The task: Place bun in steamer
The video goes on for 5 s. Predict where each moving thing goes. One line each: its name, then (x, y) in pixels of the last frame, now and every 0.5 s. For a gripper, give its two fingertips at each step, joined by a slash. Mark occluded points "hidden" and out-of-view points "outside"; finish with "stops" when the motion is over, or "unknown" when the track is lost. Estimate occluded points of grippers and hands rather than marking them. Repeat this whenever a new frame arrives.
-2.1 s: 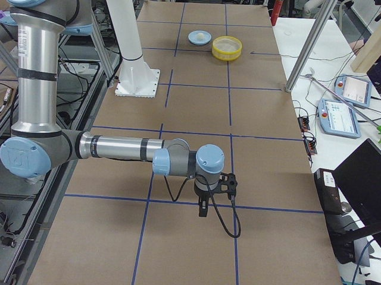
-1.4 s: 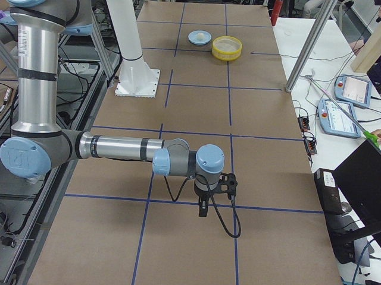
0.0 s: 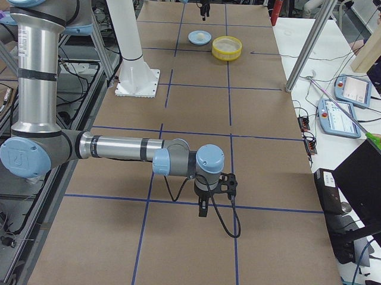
white bun: (200, 36) (200, 36) (200, 36) (200, 36) (200, 36) (201, 35) (201, 34) (214, 30) (222, 31) (224, 37) (225, 44)
right gripper: (204, 20)/(208, 17) (202, 29)/(205, 25) (201, 36)/(202, 31) (200, 38)/(201, 34) (199, 40)/(201, 36) (200, 38)/(201, 34) (201, 37)/(201, 33) (214, 32)/(213, 29) (222, 34)/(222, 30) (223, 41)/(223, 36) (224, 48)/(224, 43)

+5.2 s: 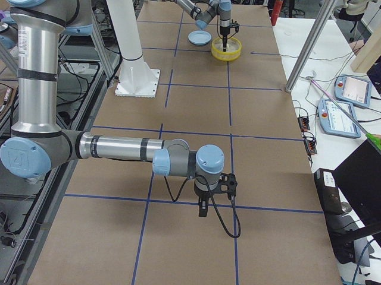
right gripper: (224, 51)/(225, 46) (228, 46)/(228, 41) (232, 41)/(231, 36) outside outside outside outside outside outside outside outside

